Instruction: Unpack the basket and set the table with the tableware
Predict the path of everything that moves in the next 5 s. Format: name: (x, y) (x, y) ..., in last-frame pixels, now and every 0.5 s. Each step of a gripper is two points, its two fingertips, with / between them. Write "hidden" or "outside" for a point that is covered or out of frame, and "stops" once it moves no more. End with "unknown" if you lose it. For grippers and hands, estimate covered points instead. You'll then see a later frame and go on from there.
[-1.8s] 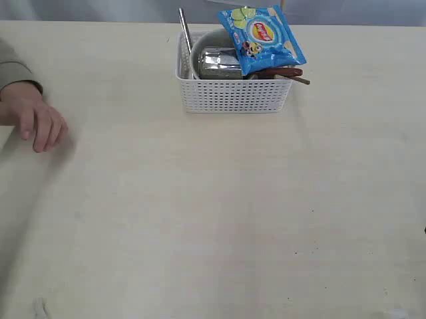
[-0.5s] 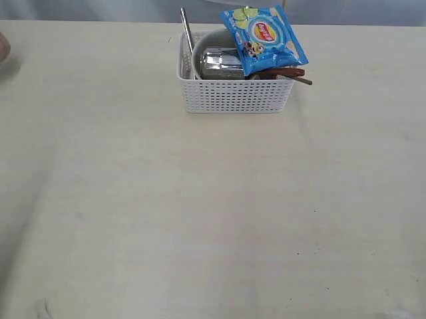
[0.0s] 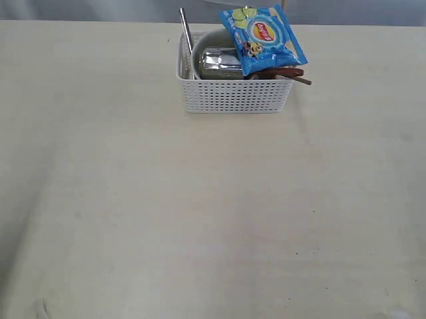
blue Lay's chip bag: (264, 39) (264, 39) (264, 39) (264, 39) (264, 39) (264, 39) (264, 39) (264, 39) (265, 40) (266, 32) (268, 22)
robot's right gripper: outside outside outside (213, 5)/(246, 1) (189, 9)/(219, 5) outside outside (187, 1)/outside (220, 35)/(259, 22) (230, 42)/(254, 33) (247, 38)/(248, 37)

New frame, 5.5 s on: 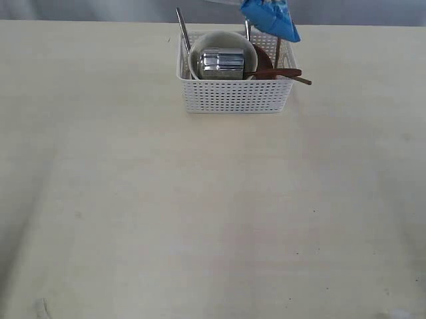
blue Lay's chip bag: (270, 12) (305, 51) (341, 90) (371, 128) (377, 166) (379, 167) (370, 146) (343, 140) (321, 147) (314, 150) (313, 151)
robot's right gripper: outside outside (319, 46)/(320, 45) (364, 107)/(365, 107) (378, 152)/(379, 152) (362, 150)/(363, 150) (347, 125)/(347, 125) (340, 120)/(341, 120) (307, 121)/(343, 113) (321, 130)/(324, 130) (318, 133)/(318, 133)

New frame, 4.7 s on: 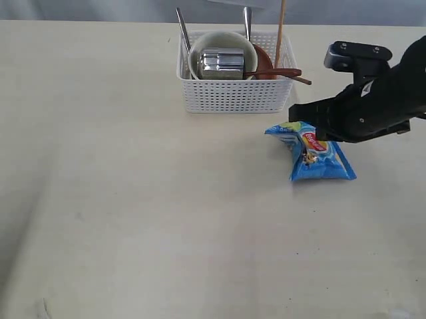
white perforated plastic basket: (236, 73) (236, 73) (236, 73) (236, 73) (236, 73) (235, 73) (234, 73) (234, 73) (234, 73) (231, 73) (223, 72)
robot's right gripper: (321, 135)/(321, 135) (316, 137)/(316, 137) (315, 141)/(315, 141) (317, 141)/(317, 141) (330, 122)/(330, 122) (318, 92)/(351, 98) (273, 80)/(304, 84) (280, 85)/(296, 88) (280, 87)/(296, 89) (280, 87)/(296, 91) (286, 89)/(290, 90)

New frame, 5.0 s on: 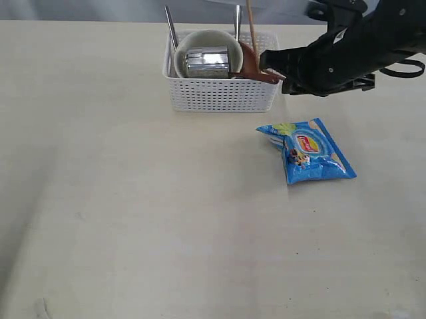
wooden chopstick: (268, 70) (281, 59) (310, 34) (345, 41) (389, 66) (395, 75) (389, 43) (373, 121) (377, 119) (382, 98) (383, 92)
robot's right gripper: (286, 89)/(290, 90) (291, 75)/(295, 75) (318, 51)/(323, 51) (362, 58)/(368, 58) outside outside (410, 84)/(415, 84) (383, 172)/(387, 173) (386, 162)/(390, 163) (394, 140)/(398, 141) (394, 140)/(398, 141)

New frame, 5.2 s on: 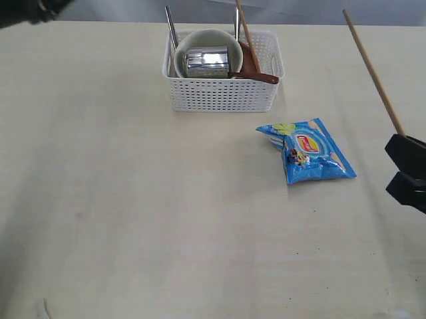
wooden chopstick: (382, 94) (380, 103) (379, 105) (377, 106) (374, 102) (371, 99) (368, 97) (365, 98) (400, 108) (404, 140) (385, 177)
robot's left gripper: outside (274, 59)/(306, 51) (337, 77)/(377, 67) (361, 73)/(383, 63) (376, 67)/(379, 66) (375, 75)/(378, 74) (375, 78)/(378, 77) (367, 80)/(379, 76) (305, 37)/(306, 37) (234, 11)/(234, 11) (94, 32)/(94, 32)
robot's right gripper: (393, 143)/(398, 143) (391, 148)/(395, 149) (390, 151)/(394, 151) (389, 153)/(394, 153) (380, 161)/(397, 163) (372, 118)/(411, 126) (338, 134)/(374, 141) (355, 131)/(359, 132) (398, 144)/(403, 144) (406, 166)/(411, 166) (384, 205)/(389, 205)

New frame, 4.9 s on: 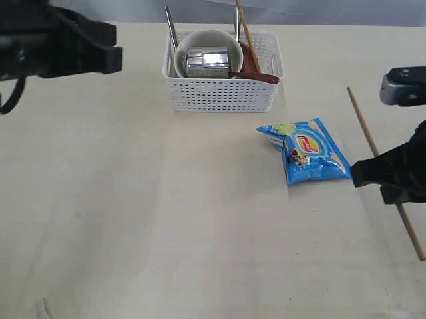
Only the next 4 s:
blue Lay's chip bag: (310, 150) (310, 150) (310, 150) (303, 147) (292, 141) (285, 140) stops
wooden chopstick: (385, 173) (384, 193) (384, 193) (358, 196) (342, 202) (344, 201) (351, 219) (345, 218) (343, 231)
robot's left gripper: (114, 28)/(114, 28) (65, 62)/(65, 62) (83, 92)/(83, 92) (87, 95)/(87, 95) (87, 95)/(87, 95) (86, 95)/(86, 95) (77, 87)/(77, 87) stops
robot's right gripper: (388, 193)/(393, 192) (383, 210)/(389, 210) (385, 211)/(390, 211) (365, 214)/(370, 214) (329, 219)/(333, 220) (345, 218)/(350, 218) (353, 236)/(358, 236) (349, 236)/(354, 236) (344, 247)/(349, 247)

